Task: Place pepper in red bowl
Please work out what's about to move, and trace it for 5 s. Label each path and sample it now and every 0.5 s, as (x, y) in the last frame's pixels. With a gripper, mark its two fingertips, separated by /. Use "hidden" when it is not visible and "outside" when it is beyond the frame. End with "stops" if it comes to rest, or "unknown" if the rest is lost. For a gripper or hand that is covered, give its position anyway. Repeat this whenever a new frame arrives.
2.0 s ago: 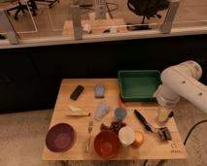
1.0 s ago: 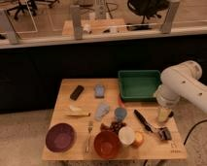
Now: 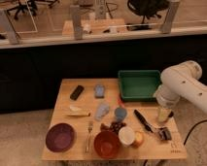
robot's right gripper: (161, 121)/(154, 97) (161, 121)/(154, 97) (159, 120)/(148, 97) (148, 112)/(129, 96) (141, 109)/(121, 98) (141, 109)/(121, 98) (136, 105)/(116, 99) (135, 105)/(115, 99) (132, 102)/(112, 97) (131, 102)/(112, 98) (132, 103)/(113, 100)

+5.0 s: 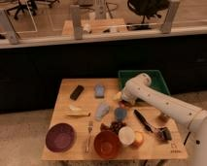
red chili pepper: (122, 102) (122, 102) (122, 102) (121, 102) (121, 101) (122, 102) (124, 108) (124, 111) (123, 114) (119, 121) (114, 133)
robot's right gripper: (132, 103)/(113, 100) (130, 105)/(112, 102) (124, 105)/(116, 104) (121, 106)/(117, 105) (123, 102)/(119, 101) (126, 102)/(123, 101) (129, 110)/(126, 110) (129, 115)/(126, 115) (129, 115)/(126, 115) (125, 122)/(123, 123) (119, 136)/(117, 138)

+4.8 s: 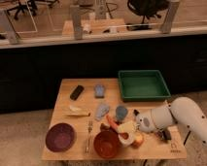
red chili pepper: (117, 128) (109, 142) (105, 148) (109, 143) (112, 141) (114, 141) (115, 142) (114, 144) (111, 147) (110, 149) (109, 150)
robot's right gripper: (122, 129)/(119, 131) (113, 146)/(111, 149) (110, 147)/(107, 150) (114, 144)/(111, 146) (118, 142)/(114, 144) (118, 141)/(115, 143) (120, 142)/(117, 144) (119, 145)/(116, 147) (116, 147)/(114, 151) (116, 150)/(113, 154) (115, 150)/(113, 154)

